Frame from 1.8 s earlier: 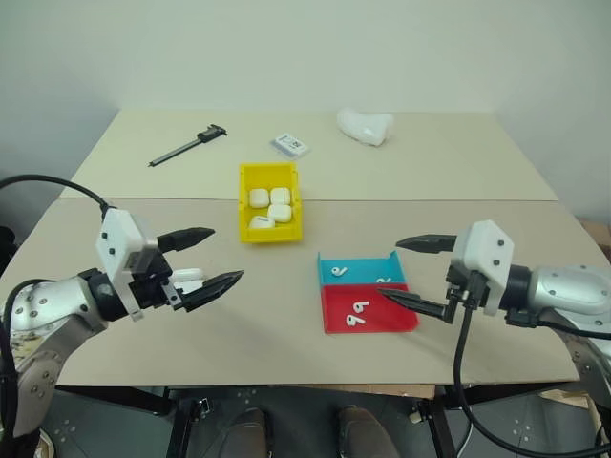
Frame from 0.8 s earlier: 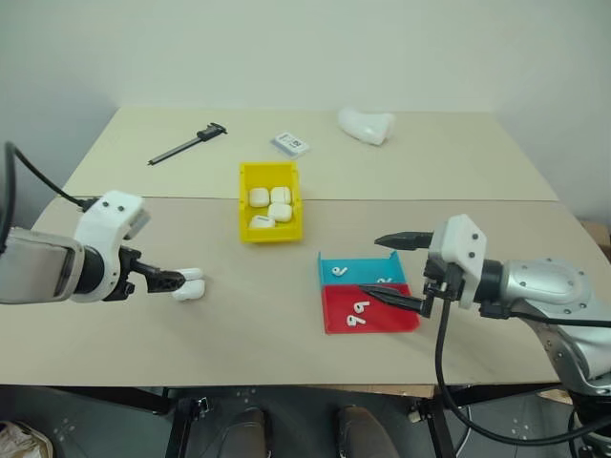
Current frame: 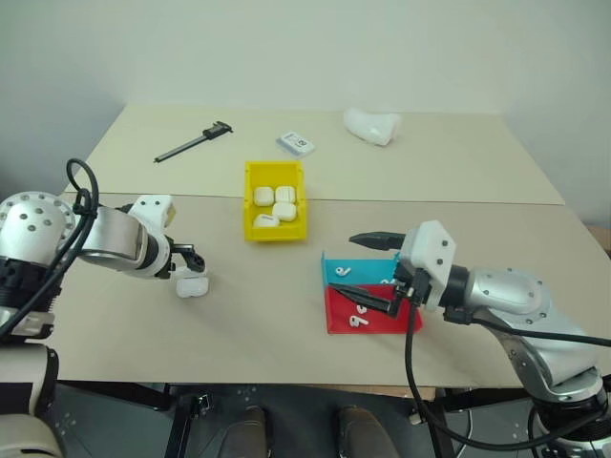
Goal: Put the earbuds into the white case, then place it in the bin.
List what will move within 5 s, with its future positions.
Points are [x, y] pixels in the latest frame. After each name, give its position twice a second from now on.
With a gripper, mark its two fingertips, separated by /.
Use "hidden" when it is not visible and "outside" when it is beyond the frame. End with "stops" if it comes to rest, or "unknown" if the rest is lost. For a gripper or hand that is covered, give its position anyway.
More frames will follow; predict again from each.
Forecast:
white earbud charging case: [190, 283] [193, 283] [200, 283] [200, 283] [199, 283] [199, 283] [200, 283] [203, 275] [245, 252] [288, 230] [305, 223]
left gripper: [160, 266]/[202, 268] [168, 272]/[210, 275] [182, 281]/[224, 283] [180, 284]/[221, 287] [180, 290]/[218, 293] [183, 294]/[218, 296] [186, 292]/[214, 295] [189, 283]/[212, 288] [236, 253]/[258, 274] [283, 223]/[303, 260] [303, 214]/[321, 257]
right gripper: [348, 239]/[328, 283] [346, 241]/[326, 286] [346, 241]/[325, 287] [347, 242]/[325, 287] [347, 242]/[324, 286] [346, 243]/[323, 287] [345, 244]/[322, 289] [346, 248]/[325, 293] [353, 262]/[340, 303] [360, 277]/[356, 314] [365, 284]/[366, 313]

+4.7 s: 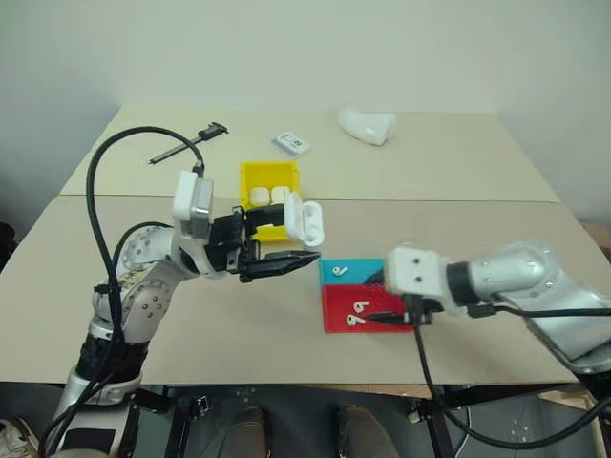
white earbud charging case: [305, 220] [305, 225] [303, 227] [304, 226] [304, 226] [308, 224] [313, 224] [317, 224] [317, 224] [318, 224] [309, 218]
white earbud: [361, 306] [361, 306] [361, 306] hidden hidden [362, 247] [345, 224] [327, 201] [327, 206] [326, 212] [317, 207]
left gripper: [302, 211]/[321, 255] [304, 217]/[322, 259] [301, 218]/[320, 260] [302, 217]/[321, 260] [302, 217]/[321, 260] [306, 215]/[326, 260] [311, 215]/[328, 258] [315, 215]/[331, 257] [315, 215]/[331, 257] [316, 216]/[331, 257] [306, 209]/[325, 251]
right gripper: [363, 282]/[362, 318] [367, 284]/[369, 310] [361, 292]/[368, 309] [361, 298]/[366, 308] [359, 300]/[363, 307] [360, 240]/[355, 253] [343, 216]/[337, 229] [327, 192]/[318, 205] [333, 187]/[320, 210] [341, 181]/[322, 217] [347, 198]/[335, 228]

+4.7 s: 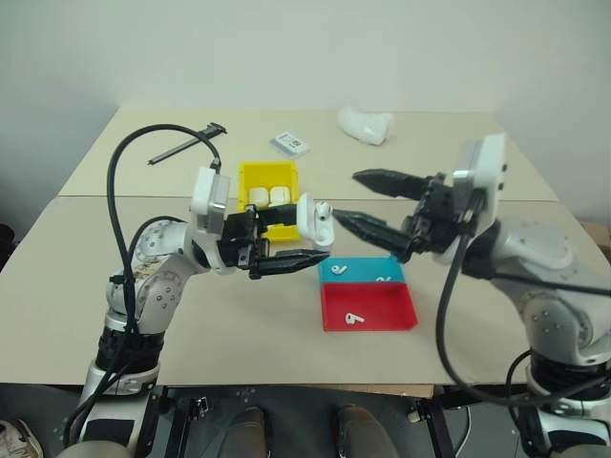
white earbud charging case: [315, 220] [305, 217] [294, 213] [289, 214] [288, 215] [291, 214] [302, 210] [312, 212] [313, 216] stops
white earbud: [324, 209] [312, 205] [300, 202] [295, 202] [294, 203] [297, 202] [309, 199] [319, 202] [322, 205] stops
white earbud: [340, 271] [340, 271] [340, 271] hidden hidden hidden [369, 218] [356, 195] [332, 210] [325, 220] [323, 227]
left gripper: [313, 212]/[330, 253] [302, 208]/[322, 249] [291, 204]/[313, 246] [286, 204]/[310, 246] [285, 205]/[309, 247] [289, 204]/[312, 247] [299, 202]/[321, 244] [310, 204]/[328, 245] [312, 207]/[329, 249] stops
right gripper: [352, 176]/[332, 212] [344, 213]/[337, 240] [336, 251]/[341, 267] [331, 261]/[338, 273] [331, 263]/[336, 272] [342, 256]/[344, 264] [368, 211]/[364, 224] [359, 187]/[350, 200] [336, 200]/[326, 214] [333, 206]/[322, 232] [334, 210]/[323, 250]

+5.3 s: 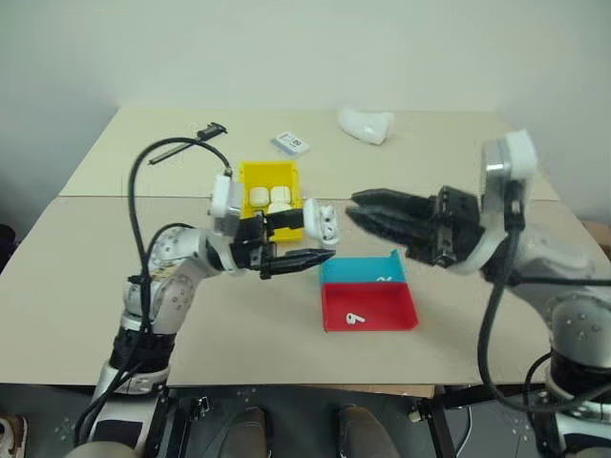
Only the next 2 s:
white earbud charging case: [321, 222] [347, 226] [336, 211] [292, 188] [277, 200]
white earbud: [329, 232] [357, 235] hidden hidden hidden
left gripper: [320, 216]/[336, 252] [345, 215]/[363, 249] [331, 200]/[348, 234] [285, 185]/[306, 196] [243, 173]/[277, 185]
right gripper: [351, 197]/[346, 211] [320, 204]/[316, 212] [356, 207]/[354, 212] [349, 216]/[347, 220] [347, 219]/[345, 223]

